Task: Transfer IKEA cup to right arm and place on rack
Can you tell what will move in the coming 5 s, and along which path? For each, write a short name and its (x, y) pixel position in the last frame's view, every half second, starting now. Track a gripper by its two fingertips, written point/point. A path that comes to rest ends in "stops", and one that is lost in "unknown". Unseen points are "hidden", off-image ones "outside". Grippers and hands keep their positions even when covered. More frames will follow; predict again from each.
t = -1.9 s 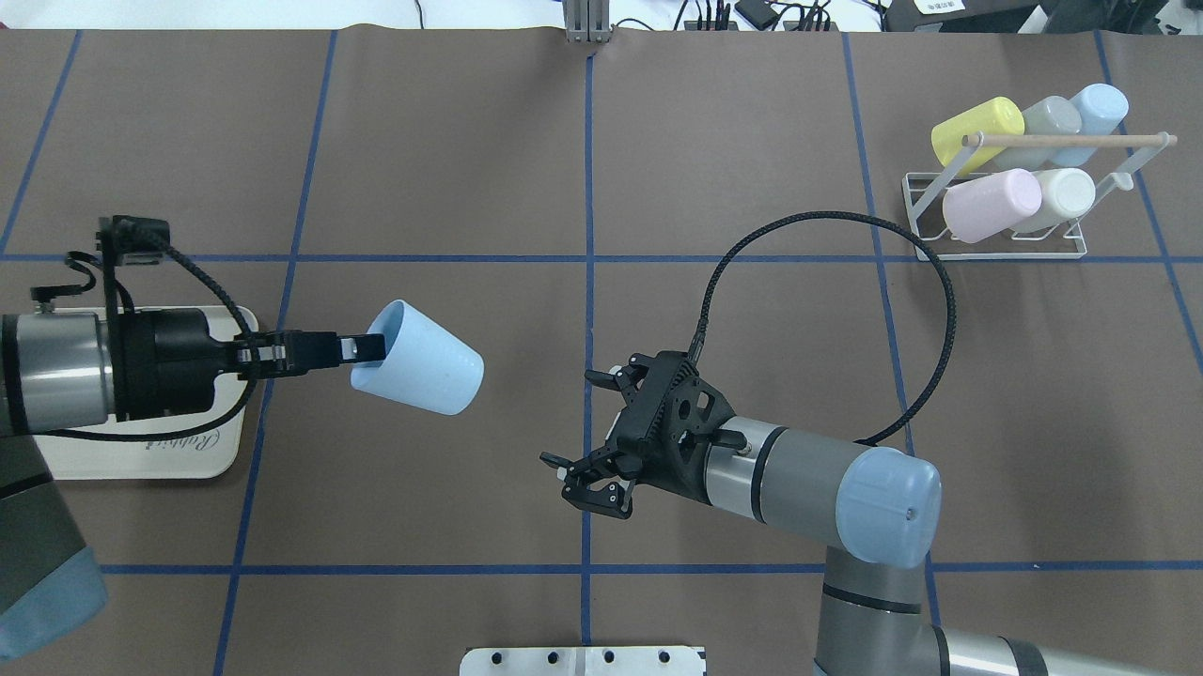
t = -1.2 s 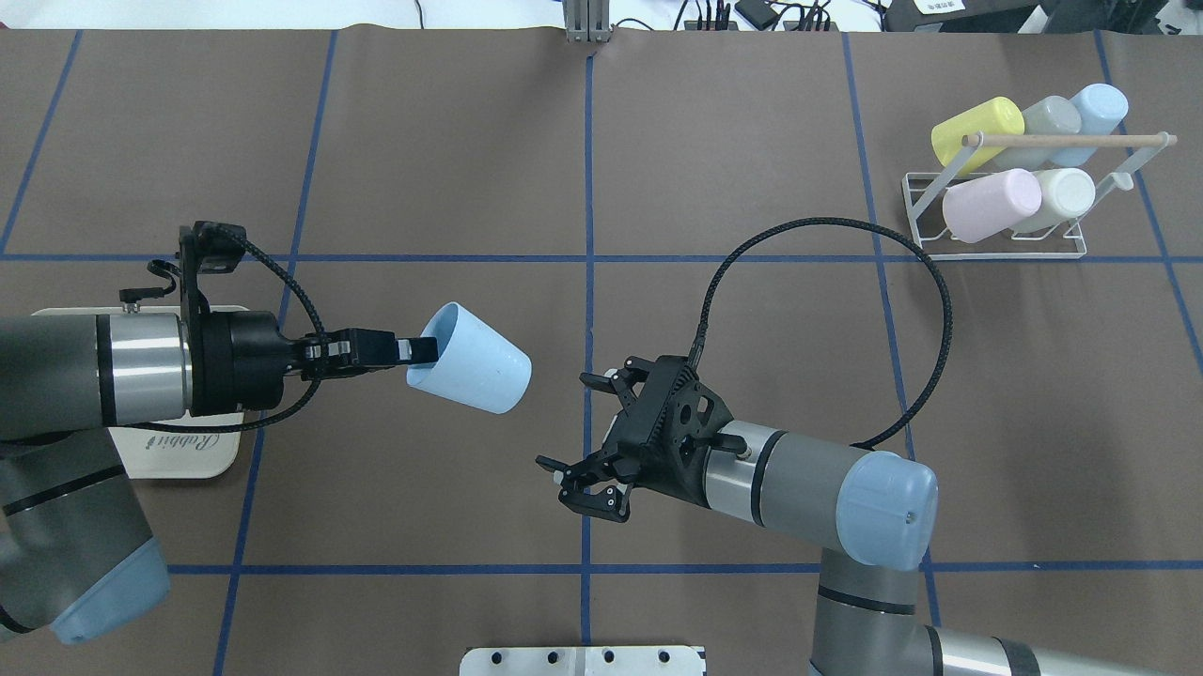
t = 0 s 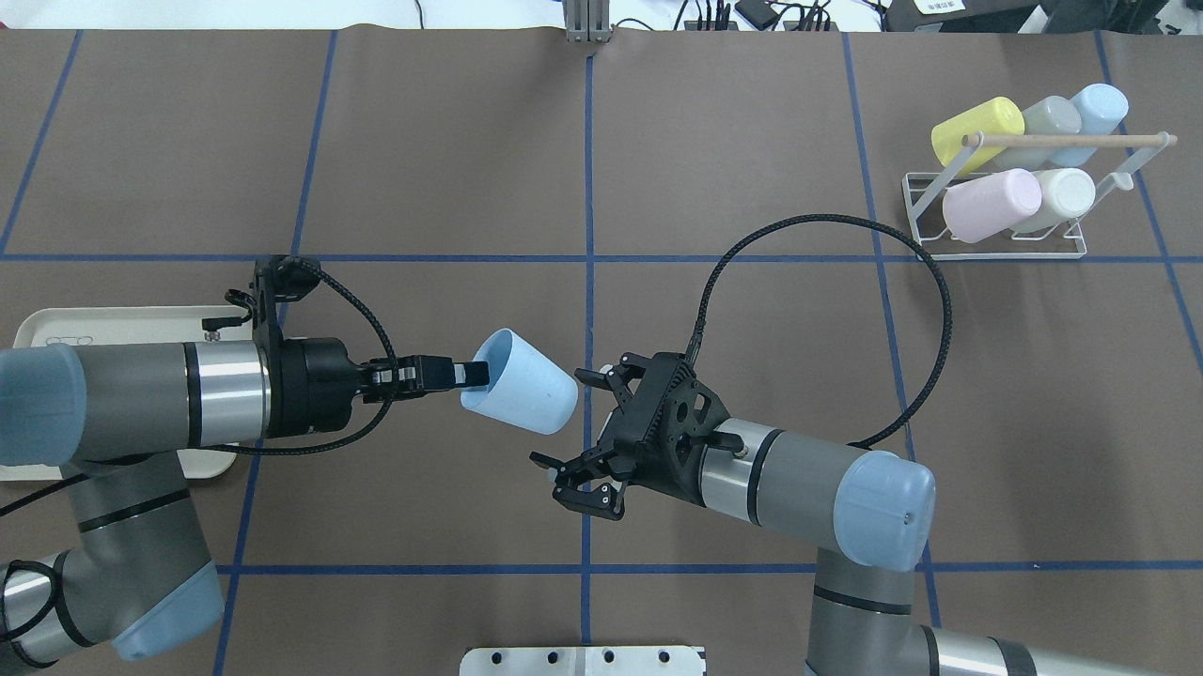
light blue cup: (519, 383) (524, 395) (528, 399) (533, 402) (536, 403) (538, 401) (553, 380) (602, 331) (705, 269) (853, 221) (1022, 207)
robot's left gripper: (486, 372)/(486, 372) (492, 388)/(493, 388) (497, 393)/(498, 393) (501, 396)/(503, 396) (502, 398)/(503, 398) (500, 398)/(507, 397) (435, 376)/(475, 371) (301, 332)/(347, 343) (139, 300)/(191, 331) (62, 279)/(113, 318) (60, 279)/(111, 318)
robot's right gripper: (536, 455)/(576, 379) (533, 455)/(574, 379) (533, 453)/(572, 379) (531, 448)/(566, 382) (530, 447)/(564, 383) (531, 443)/(561, 386) (540, 429)/(570, 372) (592, 371)/(621, 320) (700, 308)/(727, 255) (888, 257)/(910, 193) (1116, 235)/(1123, 163)

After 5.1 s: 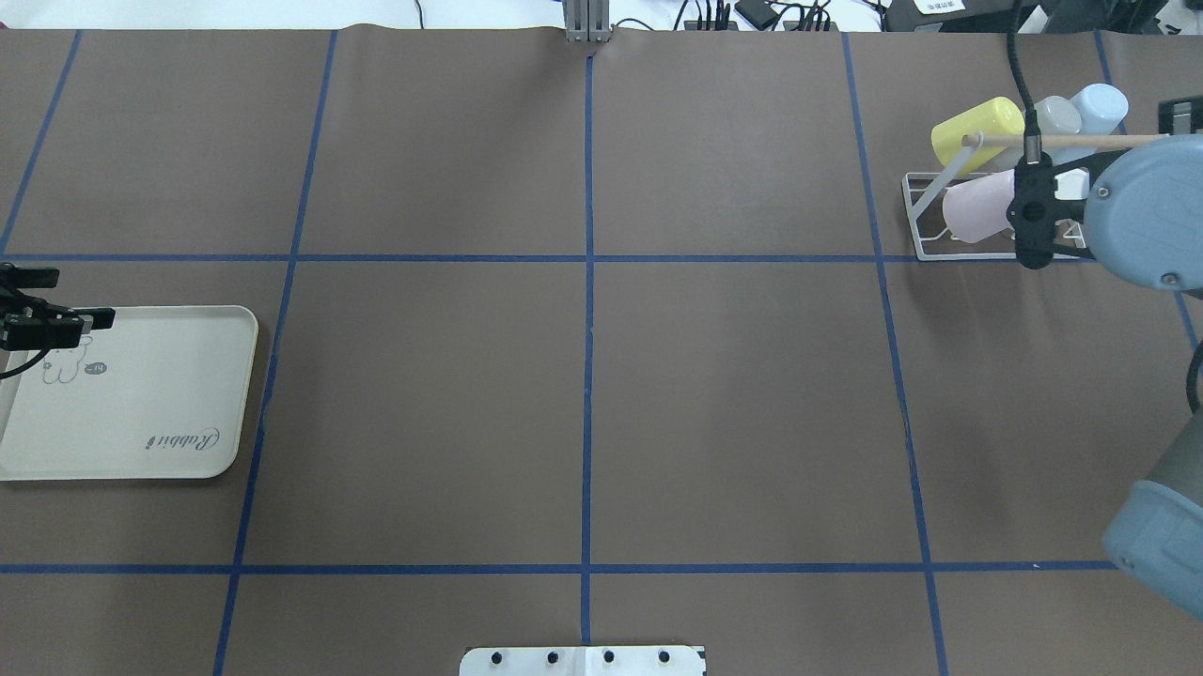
light blue cup: (1079, 205) hidden hidden hidden hidden (1156, 189) (1160, 183) (1157, 179) (1153, 177) (1149, 175) hidden
robot's right gripper: (1168, 228)/(1170, 155) outside outside outside (1189, 204)/(1169, 149) (1191, 205)/(1169, 153) (1196, 199)/(1173, 147) (1196, 195)/(1171, 144) (1179, 187)/(1154, 137) (1169, 186)/(1144, 138) (1163, 186)/(1136, 133)

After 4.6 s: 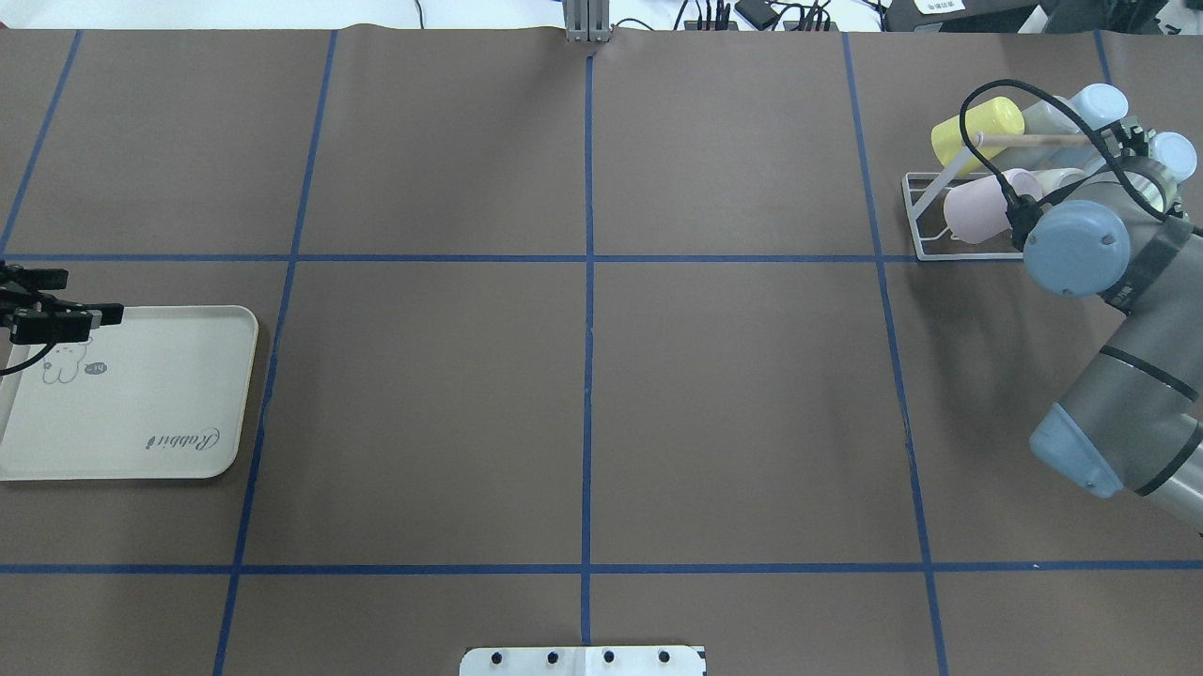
light blue cup: (1149, 175) hidden hidden (1101, 199) stops
robot's left gripper: (69, 280)/(121, 313) (70, 280)/(121, 313) (70, 280)/(121, 313) (69, 281)/(121, 313) (69, 281)/(121, 314) (68, 281)/(120, 314) (55, 293)/(107, 325) outside/(9, 339) outside outside outside
robot's right gripper: (1169, 186)/(1143, 138) (1162, 188)/(1134, 131) (1160, 185)/(1129, 116) outside/(1196, 81) outside outside outside outside outside stops

